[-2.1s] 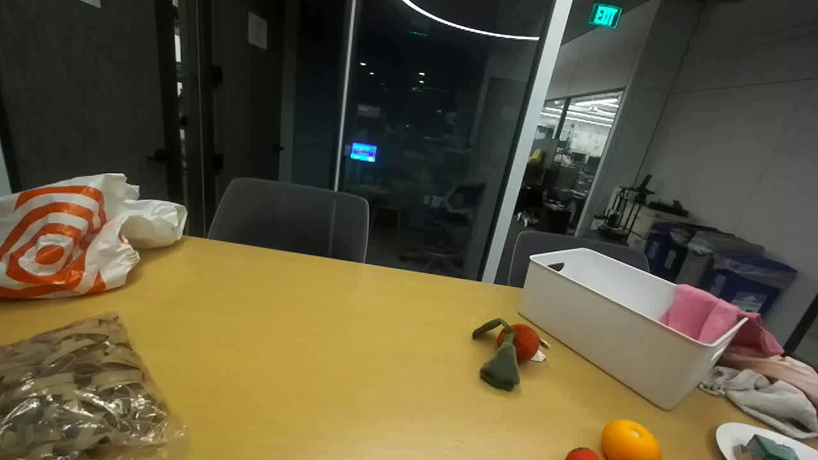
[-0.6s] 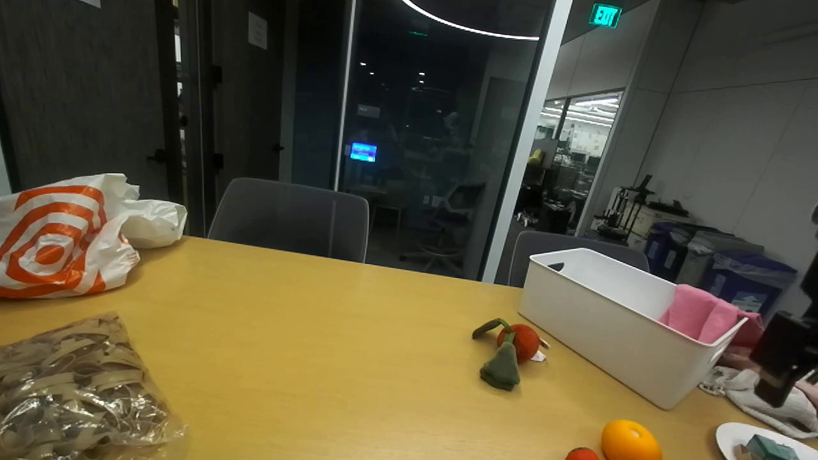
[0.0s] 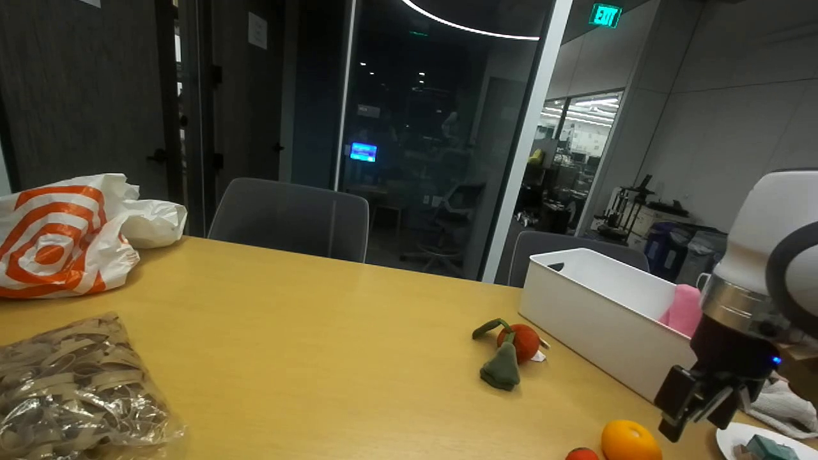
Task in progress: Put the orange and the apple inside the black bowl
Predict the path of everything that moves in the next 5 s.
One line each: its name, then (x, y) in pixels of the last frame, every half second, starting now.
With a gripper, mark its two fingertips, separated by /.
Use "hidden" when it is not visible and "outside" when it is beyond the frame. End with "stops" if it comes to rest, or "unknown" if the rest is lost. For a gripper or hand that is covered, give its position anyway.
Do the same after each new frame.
orange: (630, 445) (629, 444) (627, 444) (638, 434) (674, 405) (750, 414) hidden hidden hidden hidden hidden
gripper: (714, 423)/(671, 436) (680, 443)/(639, 453) (655, 455)/outside (628, 459)/outside (674, 422)/(671, 423) outside outside outside outside outside outside

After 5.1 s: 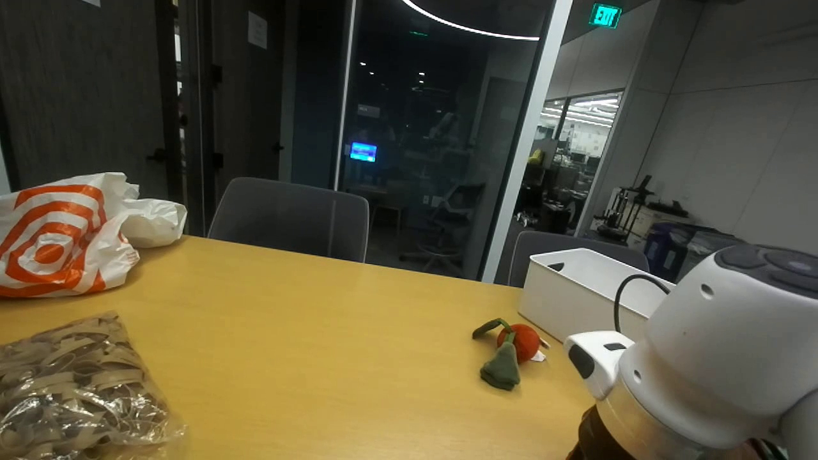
green apple: hidden (578, 459) (583, 452) (619, 412) (754, 441) hidden hidden hidden hidden hidden hidden
gripper: outside outside outside (615, 417)/(611, 422) (777, 450)/(775, 454) outside outside outside outside (625, 434)/outside (603, 441)/outside

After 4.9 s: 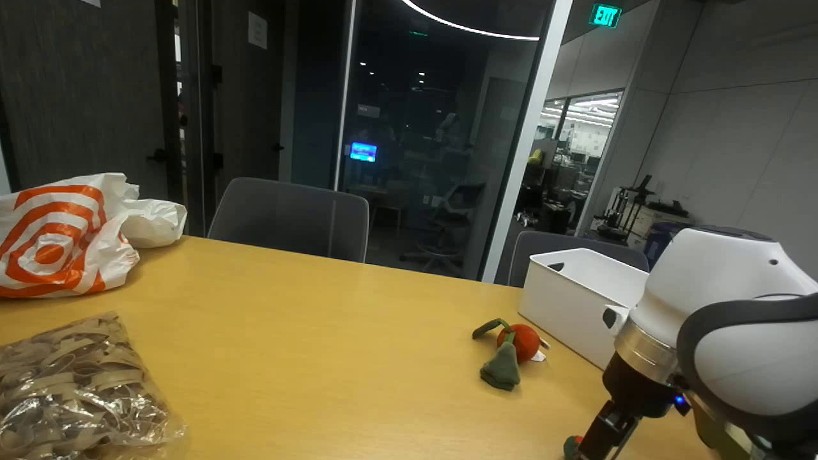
gripper: (607, 437)/outside (591, 458)/outside outside outside outside (582, 458)/outside outside (579, 459)/outside (610, 442)/(609, 443) (693, 413)/(657, 434) (786, 401)/(726, 415)

